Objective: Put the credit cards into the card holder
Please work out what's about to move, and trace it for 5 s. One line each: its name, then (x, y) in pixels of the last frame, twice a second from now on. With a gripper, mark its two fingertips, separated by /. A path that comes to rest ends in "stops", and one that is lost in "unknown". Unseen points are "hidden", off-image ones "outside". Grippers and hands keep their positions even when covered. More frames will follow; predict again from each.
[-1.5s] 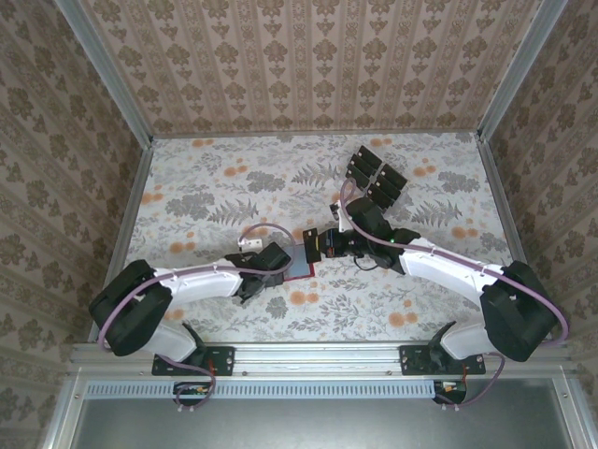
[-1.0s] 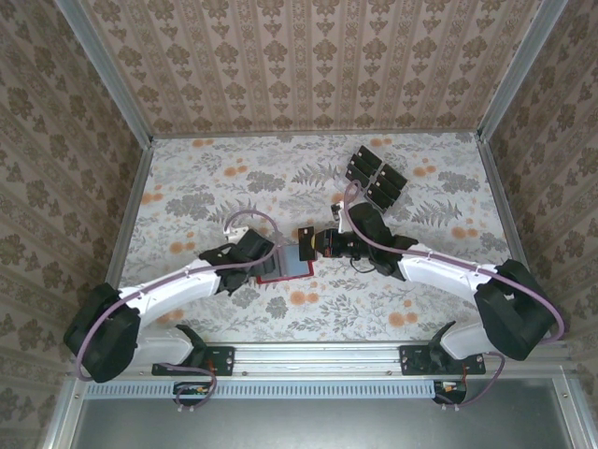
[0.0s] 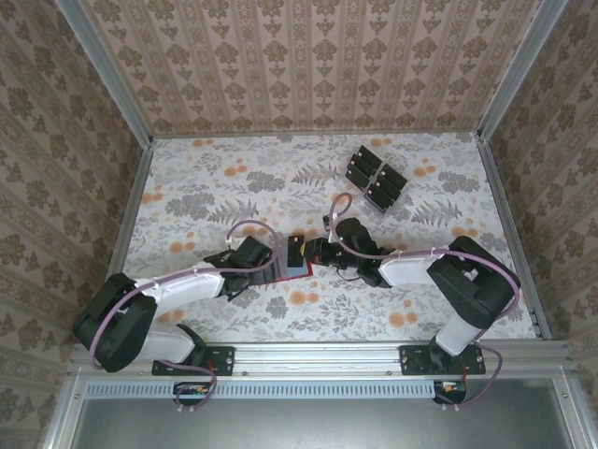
black credit card: (295, 251) (292, 253) (288, 256) (287, 256) (285, 254) (278, 257) (279, 259) (280, 261) (280, 263) (277, 251) (276, 254)
robot's left gripper: (233, 273)/(265, 268) (232, 274)/(263, 269) (231, 275)/(262, 269) (227, 277)/(259, 270) (222, 280)/(255, 273) stops
robot's right gripper: (302, 249)/(302, 249) (297, 252)/(297, 252) (294, 257)/(294, 257) (293, 255)/(293, 255) (291, 252)/(292, 252) (285, 255)/(285, 255) (283, 259)/(283, 259) (285, 263)/(286, 263) (288, 260)/(288, 261) (284, 249)/(284, 249) (283, 253)/(283, 253)

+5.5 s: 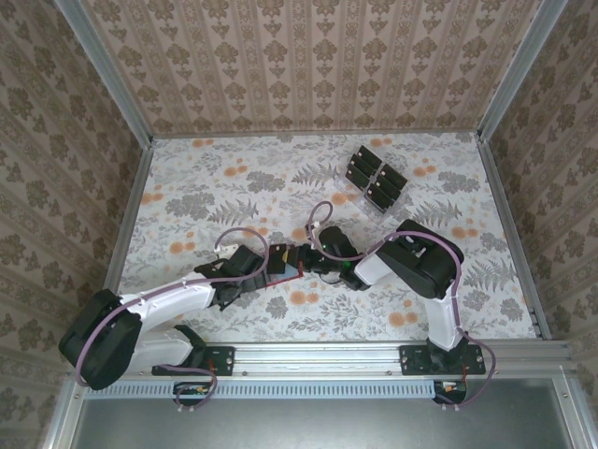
black credit card: (277, 258) (278, 260) (278, 261) (276, 261) (273, 265) (271, 267) (270, 268) (268, 268) stops
robot's left gripper: (222, 281)/(254, 274) (222, 281)/(254, 274) (222, 281)/(254, 274) (221, 281)/(254, 274) (214, 281)/(246, 271) (212, 282)/(243, 272) (211, 282)/(243, 271) (212, 279)/(244, 269) stops
robot's right gripper: (284, 257)/(285, 257) (288, 258)/(288, 258) (286, 259)/(286, 259) (283, 259)/(283, 259) (281, 263)/(281, 264) (278, 265)/(278, 266) (277, 265)/(278, 265) (275, 265)/(275, 265) (271, 266)/(272, 266) (272, 266)/(280, 267) (273, 272)/(279, 272)

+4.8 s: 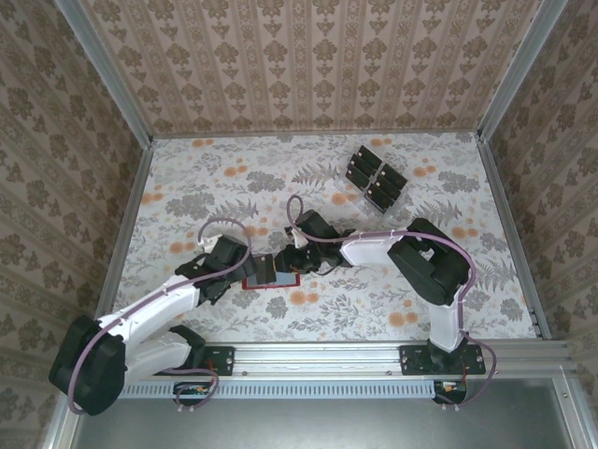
black credit card: (265, 268) (264, 268) (261, 269) (263, 269) (263, 269) (260, 269) (261, 268) (271, 265) (296, 254) stops
red card holder: (270, 271) (270, 271) (270, 271) (271, 271) (269, 271) (265, 272) (264, 273) (275, 269) (304, 254) stops
robot's left gripper: (213, 272)/(244, 261) (215, 277)/(246, 266) (216, 279)/(247, 268) (217, 279)/(248, 267) (218, 279)/(249, 268) (219, 280)/(250, 269) (219, 280)/(250, 269) (227, 278)/(257, 268) (235, 268)/(266, 260) (241, 268)/(272, 263) (241, 268)/(272, 263)
robot's right gripper: (275, 269)/(282, 270) (272, 273)/(277, 274) (265, 277)/(269, 277) (271, 268)/(278, 268) (275, 272)/(280, 273) (271, 276)/(273, 276) (264, 278)/(266, 278) (282, 273)/(284, 273) (308, 258)/(312, 258) stops

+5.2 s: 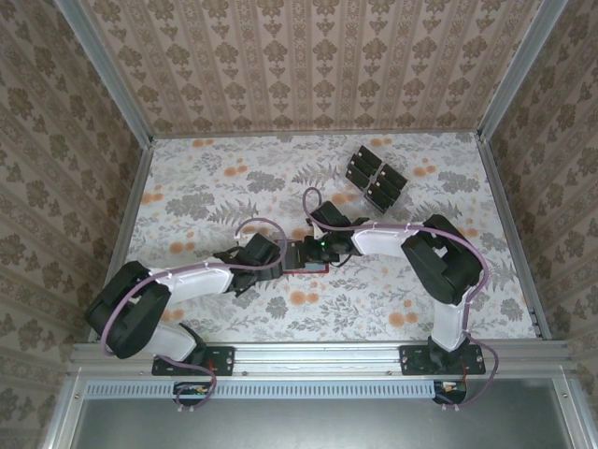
black credit card: (293, 255) (291, 255) (285, 256) (284, 256) (285, 256) (285, 256) (285, 256) (281, 258) stops
robot's left gripper: (241, 268)/(272, 264) (242, 268)/(273, 264) (241, 262)/(272, 256) (234, 264)/(265, 257) (234, 269)/(265, 262) (233, 269)/(264, 263) (232, 269)/(264, 263) (232, 269)/(264, 263) (233, 269)/(265, 264) (234, 266)/(265, 259) (228, 266)/(259, 258)
robot's right gripper: (301, 259)/(305, 259) (292, 259)/(295, 260) (294, 251)/(303, 252) (302, 251)/(310, 252) (291, 255)/(295, 256) (291, 256)/(295, 256) (292, 259)/(297, 259) (288, 261)/(294, 262) (284, 262)/(289, 262) (281, 261)/(291, 262) (280, 264)/(293, 263)

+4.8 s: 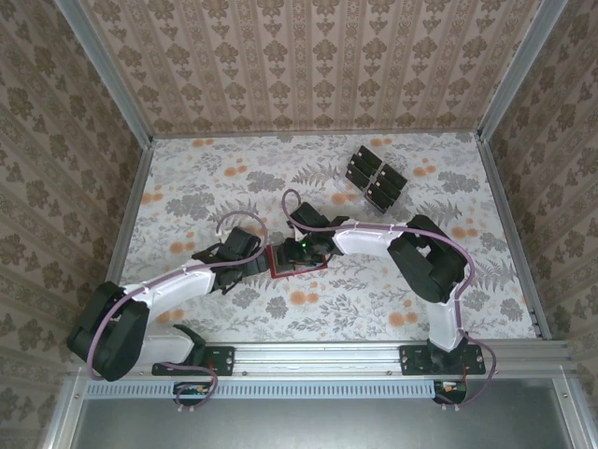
robot's left gripper: (228, 265)/(259, 258) (228, 266)/(259, 258) (227, 265)/(258, 257) (227, 264)/(259, 256) (230, 264)/(262, 257) (238, 270)/(269, 265) (252, 273)/(283, 271) (258, 269)/(289, 267) stops
robot's right gripper: (281, 262)/(293, 262) (276, 265)/(292, 264) (286, 241)/(302, 240) (296, 248)/(311, 247) (291, 258)/(305, 258) (280, 259)/(294, 261) (280, 257)/(294, 261) (280, 255)/(293, 260) (285, 249)/(298, 255) (291, 245)/(304, 250) (291, 250)/(306, 255)

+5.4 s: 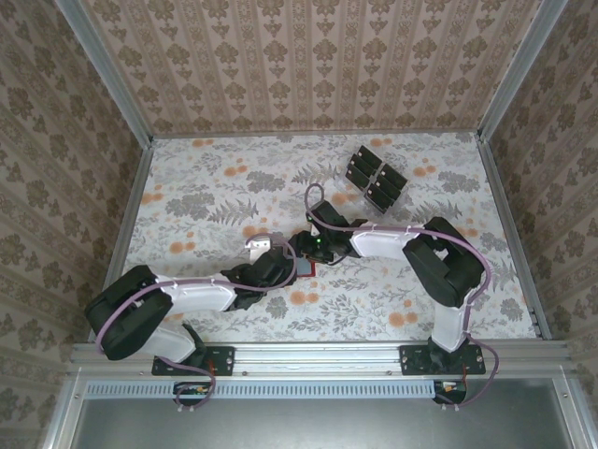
robot's left gripper: (256, 267)/(287, 264) (257, 267)/(288, 265) (255, 268)/(285, 264) (255, 267)/(284, 262) (255, 267)/(284, 262) (255, 267)/(284, 262) (254, 268)/(285, 263) (239, 265)/(270, 258) (220, 270)/(250, 259) stops
robot's right gripper: (290, 252)/(305, 256) (284, 254)/(299, 257) (286, 250)/(301, 253) (292, 247)/(307, 251) (292, 250)/(308, 254) (284, 248)/(299, 252) (281, 248)/(295, 253) (273, 249)/(287, 254) (254, 251)/(268, 254) (252, 256)/(266, 260) (294, 194)/(309, 198)

